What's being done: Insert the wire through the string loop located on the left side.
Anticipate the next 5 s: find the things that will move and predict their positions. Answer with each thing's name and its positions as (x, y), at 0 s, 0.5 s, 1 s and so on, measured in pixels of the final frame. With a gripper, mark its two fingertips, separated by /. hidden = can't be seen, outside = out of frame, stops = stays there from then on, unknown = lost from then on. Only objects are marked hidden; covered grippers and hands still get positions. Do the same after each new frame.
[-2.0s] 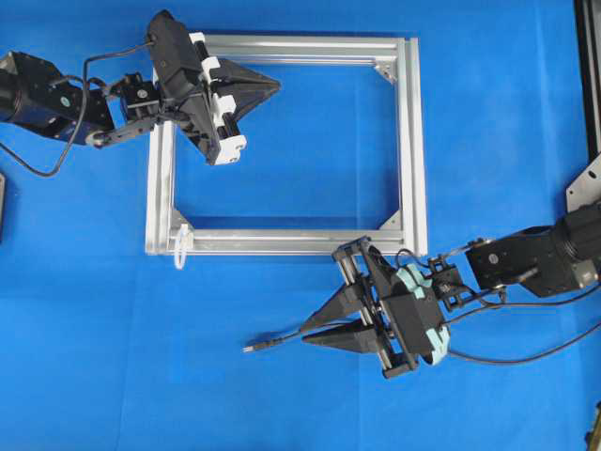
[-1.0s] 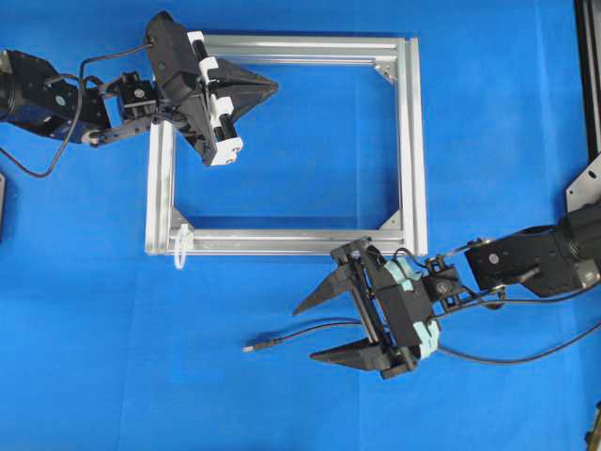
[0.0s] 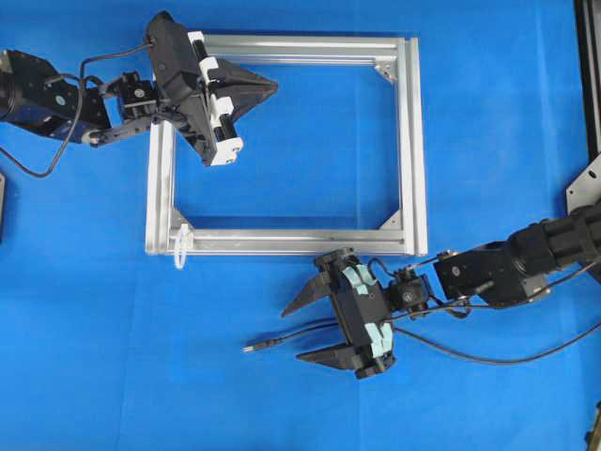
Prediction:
black wire with plug: (424, 344) (424, 343) (422, 336) (421, 331) (421, 331) (421, 330) (419, 316) (417, 302) (415, 289) (417, 275) (400, 272)
right gripper: (281, 316)/(296, 357) (283, 323)/(291, 342) (285, 331)/(287, 336) (286, 328)/(288, 333) (286, 327)/(288, 332) (286, 327)/(288, 331) (283, 306)/(285, 310) (280, 285)/(282, 289) (279, 264)/(280, 268) (283, 239)/(283, 244) (255, 235)/(256, 240)

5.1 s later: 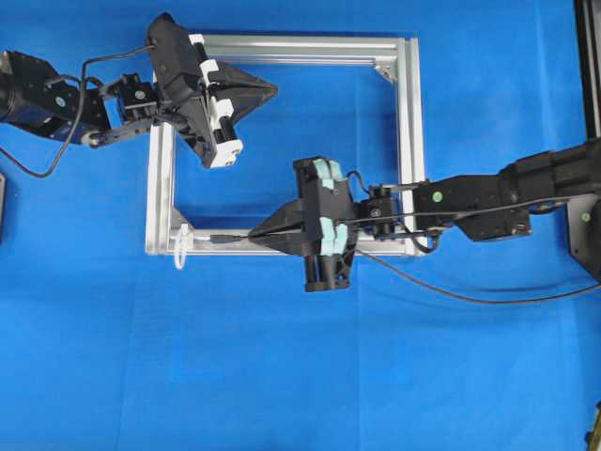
black wire with plug: (396, 272) (391, 271) (389, 272) (389, 272) (389, 272) (389, 272) (385, 278) (373, 284) (365, 288) stops
left gripper: (277, 87)/(277, 91) (277, 87)/(277, 91) (277, 87)/(277, 91) (277, 88)/(277, 92) (276, 88)/(276, 92) (276, 88)/(276, 92) (276, 88)/(276, 92) (276, 88)/(276, 92) (276, 88)/(276, 92) (257, 91)/(257, 96) (218, 103)/(218, 108)
right gripper: (248, 235)/(249, 240) (233, 237)/(234, 241) (230, 242)/(231, 246) (230, 242)/(231, 246) (230, 242)/(231, 246) (230, 242)/(231, 246) (222, 243)/(223, 247) (197, 246)/(197, 250) (181, 246)/(182, 251) stops

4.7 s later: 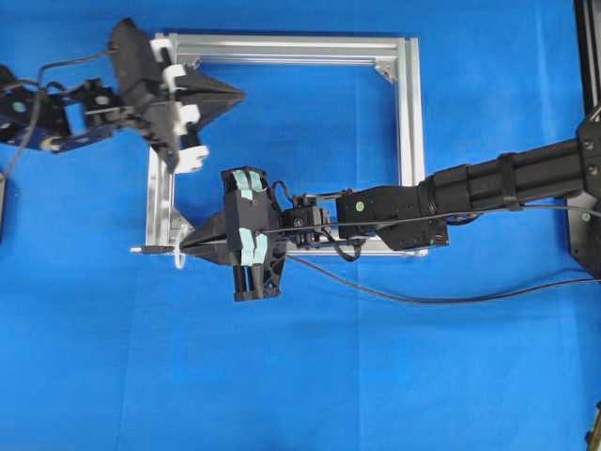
left gripper: (244, 93)/(244, 98) (201, 109)/(201, 114) (158, 126)/(158, 130) (136, 205)/(136, 209) (130, 251)/(130, 256) (137, 232)/(130, 268) (150, 225)/(140, 277) (160, 229)/(150, 281) (161, 230)/(151, 281) (159, 238)/(153, 269) (157, 248)/(156, 255)

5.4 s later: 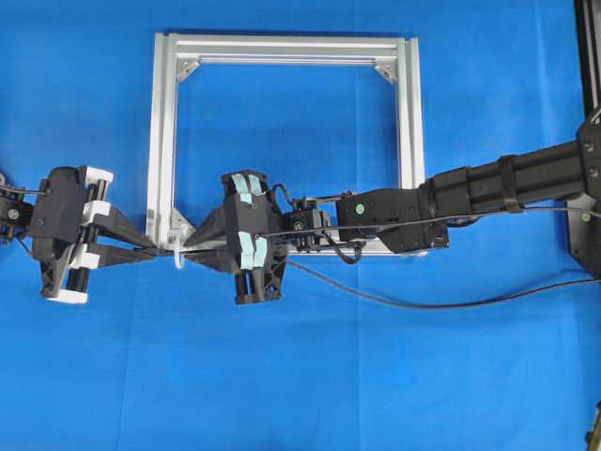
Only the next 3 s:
black wire with plug: (366, 295) (362, 297) (338, 301) (333, 299) (338, 301) (353, 289) (353, 289)
left gripper: (157, 248)/(156, 255) (150, 248)/(148, 255) (103, 246)/(101, 253) (91, 245)/(89, 252) (96, 244)/(93, 259) (99, 224)/(88, 274) (97, 210)/(85, 263)
right gripper: (183, 245)/(184, 256) (187, 230)/(191, 276) (191, 233)/(194, 280) (192, 234)/(195, 281) (192, 236)/(195, 283) (190, 234)/(194, 282) (182, 225)/(186, 277)

